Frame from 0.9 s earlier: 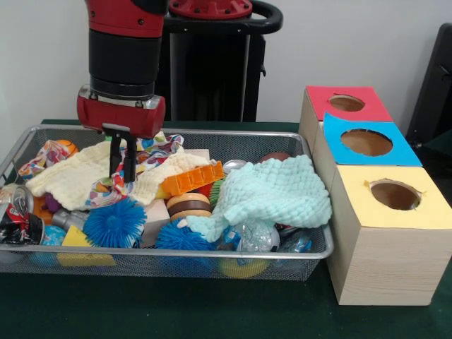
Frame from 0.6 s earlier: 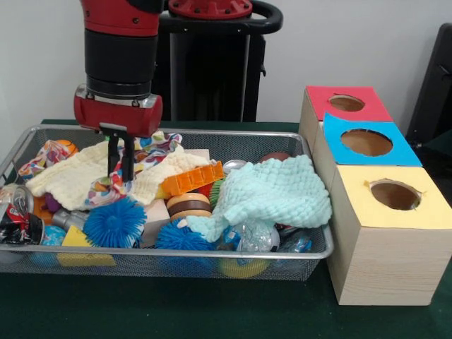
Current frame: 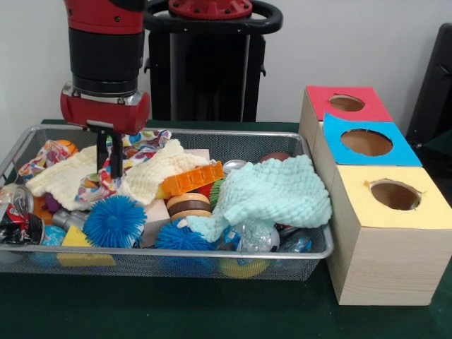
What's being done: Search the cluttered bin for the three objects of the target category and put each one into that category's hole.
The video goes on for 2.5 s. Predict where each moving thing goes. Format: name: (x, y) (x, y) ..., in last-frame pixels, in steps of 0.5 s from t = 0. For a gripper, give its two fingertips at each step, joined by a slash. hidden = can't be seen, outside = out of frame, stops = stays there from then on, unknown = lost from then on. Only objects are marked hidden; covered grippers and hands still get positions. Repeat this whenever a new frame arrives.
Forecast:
multicolored polka-dot wrapper: (121, 164) (123, 153) (128, 114) (155, 108) (199, 112) (239, 117)
gripper: (108, 176)/(108, 176) (109, 160)/(109, 160) (114, 124)/(114, 124) (148, 119)/(148, 119) (193, 124)/(193, 124) (233, 128)/(233, 128)

